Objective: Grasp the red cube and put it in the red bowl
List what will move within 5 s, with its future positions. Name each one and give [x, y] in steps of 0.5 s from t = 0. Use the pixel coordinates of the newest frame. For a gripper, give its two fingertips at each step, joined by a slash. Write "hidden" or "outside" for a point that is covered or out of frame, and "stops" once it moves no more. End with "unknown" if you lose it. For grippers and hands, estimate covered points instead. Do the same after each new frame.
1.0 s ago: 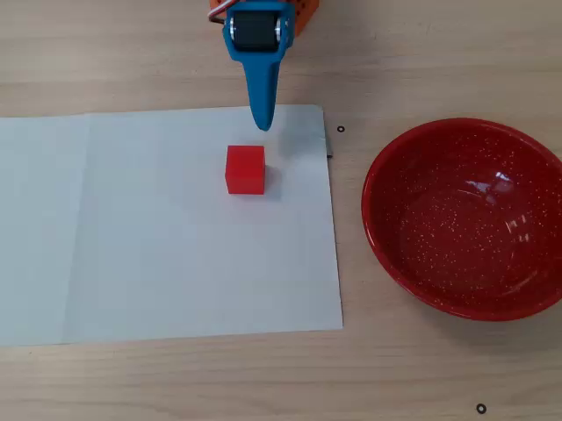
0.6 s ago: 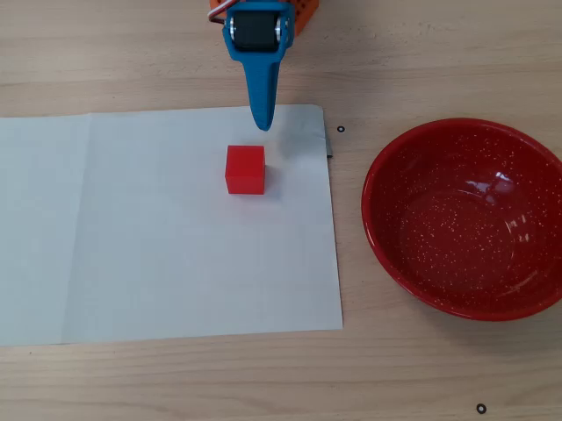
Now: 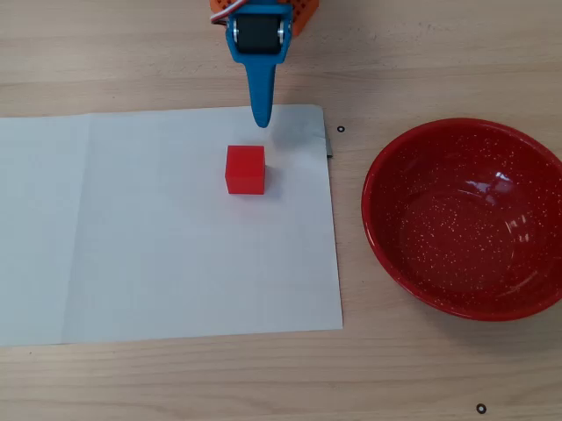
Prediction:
red cube: [245, 169] [245, 169] [245, 169] [245, 169] [245, 169] [245, 169] [245, 169] [245, 169] [245, 169] [246, 160] [241, 145]
blue gripper: [263, 125]/[262, 119] [254, 80]/[254, 75] [242, 74]/[243, 65] [236, 139]/[240, 102] [236, 186]/[240, 126] [237, 212]/[241, 140] [237, 224]/[242, 146] [237, 224]/[242, 146] [238, 209]/[242, 146] [240, 188]/[243, 144] [232, 173]/[238, 132]

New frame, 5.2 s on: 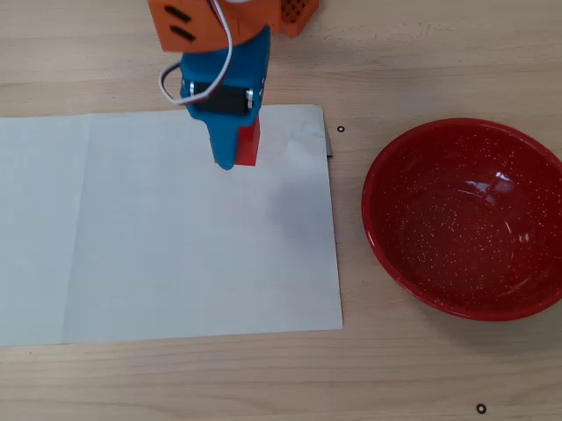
red cube: [237, 139] [314, 124] [455, 149] [455, 237] [475, 218] stops
blue gripper: [226, 168]/[234, 125] [310, 161]/[309, 115] [470, 174]/[441, 128] [495, 201]/[447, 157] [447, 152]/[431, 130] [378, 112]/[372, 99] [338, 121]/[334, 110] [299, 130]/[297, 120] [267, 138]/[267, 128] [269, 138]/[268, 129] [268, 133]/[268, 126]

